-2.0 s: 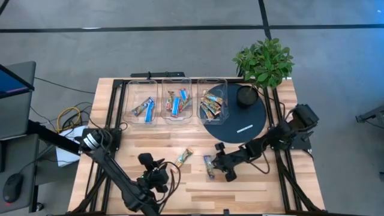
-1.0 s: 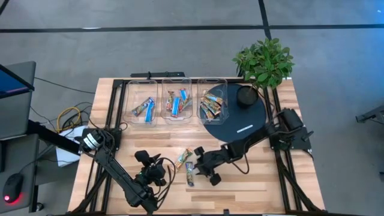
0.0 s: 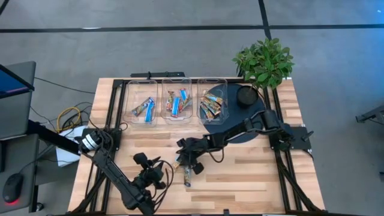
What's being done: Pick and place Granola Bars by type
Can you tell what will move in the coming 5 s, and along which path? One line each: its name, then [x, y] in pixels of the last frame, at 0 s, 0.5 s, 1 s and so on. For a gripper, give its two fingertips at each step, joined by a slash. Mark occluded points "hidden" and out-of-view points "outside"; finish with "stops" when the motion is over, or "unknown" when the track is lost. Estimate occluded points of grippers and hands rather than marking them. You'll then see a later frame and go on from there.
orange granola bar: [181, 160] [186, 153] [187, 153] [188, 150] hidden hidden hidden hidden [213, 98] stops
blue granola bar: [187, 175] [184, 166] [186, 166] [186, 166] [186, 166] [186, 166] [186, 166] [186, 166] [186, 166] [186, 166] hidden
robot's left gripper: [160, 156]/[163, 160] [161, 156]/[163, 160] [161, 156]/[163, 160] [161, 157]/[164, 161] [161, 157]/[164, 161] [161, 157]/[163, 161] [158, 154]/[161, 158] [157, 154]/[160, 157] [161, 154]/[164, 157] [172, 152]/[174, 155] [178, 147]/[180, 151]
robot's right gripper: [180, 165]/[178, 161] [184, 155]/[182, 149] [185, 154]/[184, 150] [184, 151]/[184, 149] [191, 134]/[191, 132] [209, 97]/[210, 96] [210, 99]/[211, 98] [209, 100]/[212, 97] [208, 105]/[211, 98] [232, 124]/[234, 117] [243, 143]/[242, 136]

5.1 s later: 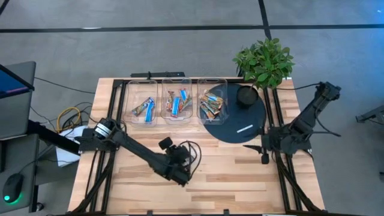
robot's left gripper: [179, 148]/[182, 152] [188, 158]/[191, 162] [188, 160]/[190, 167] [186, 160]/[190, 169] [184, 161]/[187, 170] [183, 160]/[185, 169] [184, 161]/[185, 167] [186, 163]/[187, 167] [188, 160]/[188, 165] [183, 138]/[184, 143] [179, 126]/[181, 130]
robot's right gripper: [243, 145]/[242, 137] [246, 151]/[245, 144] stops

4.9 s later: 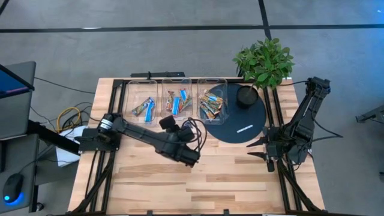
robot's left gripper: [179, 128]/[181, 132] [178, 115]/[180, 119] [177, 108]/[178, 112] [147, 102]/[150, 105] [134, 100]/[138, 101] [139, 99]/[143, 100] [139, 99]/[145, 102] [148, 105]/[153, 111] [155, 106]/[158, 113] [147, 115]/[147, 123] [149, 119]/[149, 127]
robot's right gripper: [247, 153]/[247, 147] [247, 153]/[247, 147] [247, 153]/[246, 147] [247, 154]/[246, 148] [247, 154]/[246, 148] [247, 154]/[246, 148] [247, 154]/[246, 148] [246, 151]/[245, 146] [239, 135]/[239, 129] [239, 122]/[239, 117] [242, 124]/[242, 118]

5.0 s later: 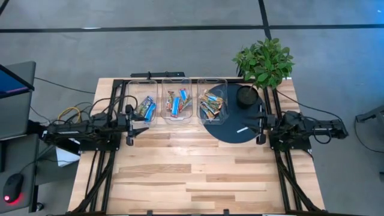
robot's left gripper: [149, 119]/[149, 127] [150, 121]/[150, 129] [150, 128]/[149, 136] [150, 126]/[150, 134] stops

